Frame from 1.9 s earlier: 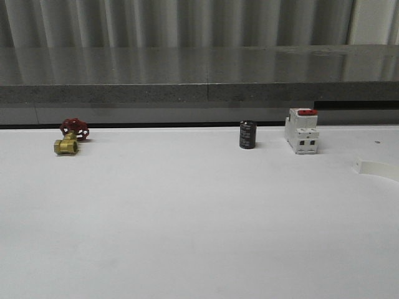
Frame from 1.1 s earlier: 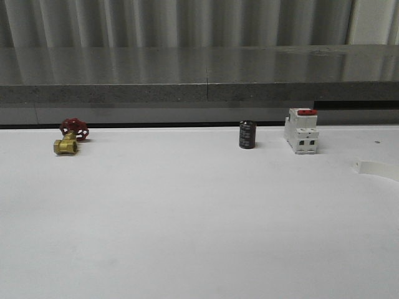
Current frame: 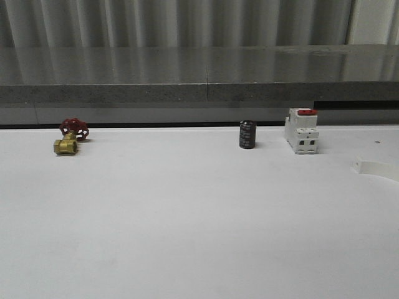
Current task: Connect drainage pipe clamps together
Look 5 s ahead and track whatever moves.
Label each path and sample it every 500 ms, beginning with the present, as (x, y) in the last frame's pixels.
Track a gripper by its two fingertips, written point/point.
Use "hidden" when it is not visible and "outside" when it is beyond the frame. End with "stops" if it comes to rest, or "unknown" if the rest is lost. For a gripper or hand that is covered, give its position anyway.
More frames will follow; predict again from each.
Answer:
white half-ring pipe clamp: hidden hidden hidden hidden hidden hidden hidden (1, 123) (70, 140) (128, 167) (139, 182)
robot's left gripper: outside outside outside outside outside outside outside outside (46, 139)/(58, 138) (108, 192)/(119, 191) (117, 187)/(128, 186)

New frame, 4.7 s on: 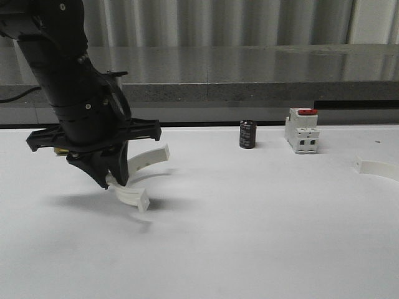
white half-ring pipe clamp: (137, 178) (140, 184) (142, 190) (144, 193) stops
robot's left gripper: (114, 188)/(125, 187) (118, 195)/(129, 194) (113, 195)/(136, 193) (104, 176)/(151, 171) (22, 67)/(75, 63) outside outside outside outside stops

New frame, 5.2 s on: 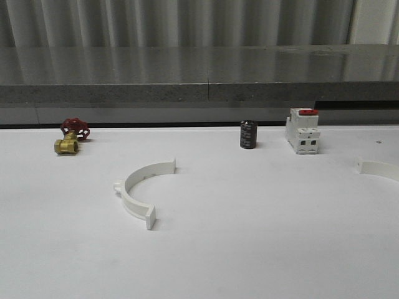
white half-ring pipe clamp: (395, 189) (395, 189) (395, 189) (395, 189) (395, 189) (396, 188) (363, 169) (295, 149) (242, 157) (218, 173) (204, 182)
robot's right gripper: outside outside outside outside outside outside outside (302, 147)/(317, 149) (248, 158)/(263, 160) (230, 172)/(245, 174) (214, 184)/(229, 186)

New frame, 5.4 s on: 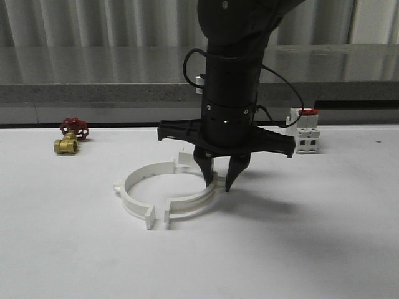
white half-ring pipe clamp: (195, 186) (188, 189) (188, 193) stops
robot's right gripper: (212, 186)/(227, 189) (205, 188)/(220, 190) (205, 188)/(220, 191) (192, 192)/(229, 200) (183, 160)/(221, 167) (265, 94)/(309, 96) outside outside outside outside outside

